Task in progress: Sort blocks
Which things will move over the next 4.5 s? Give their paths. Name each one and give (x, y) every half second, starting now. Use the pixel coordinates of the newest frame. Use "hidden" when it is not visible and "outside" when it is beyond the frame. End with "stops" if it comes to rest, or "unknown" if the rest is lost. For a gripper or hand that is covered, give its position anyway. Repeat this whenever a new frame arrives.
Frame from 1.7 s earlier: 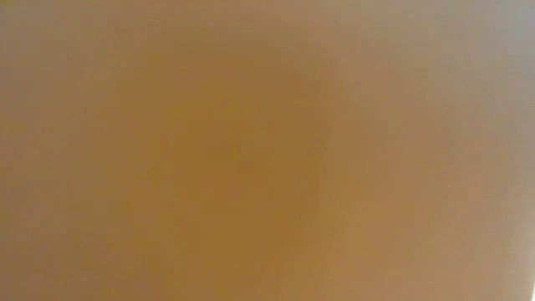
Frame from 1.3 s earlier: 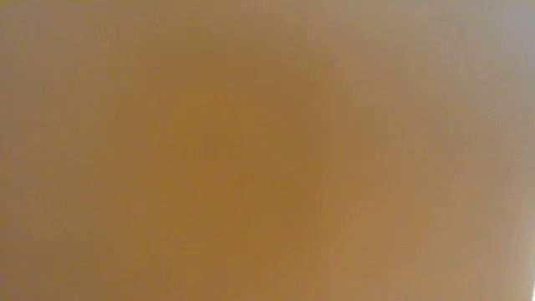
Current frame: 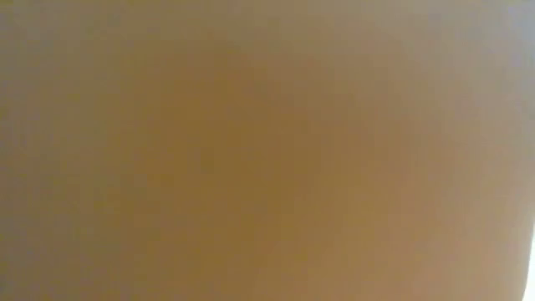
yellow plastic bin: (257, 150) (254, 150) (254, 150) (252, 150) (238, 148) (207, 132) (168, 115) (121, 144) (96, 144) (96, 144)

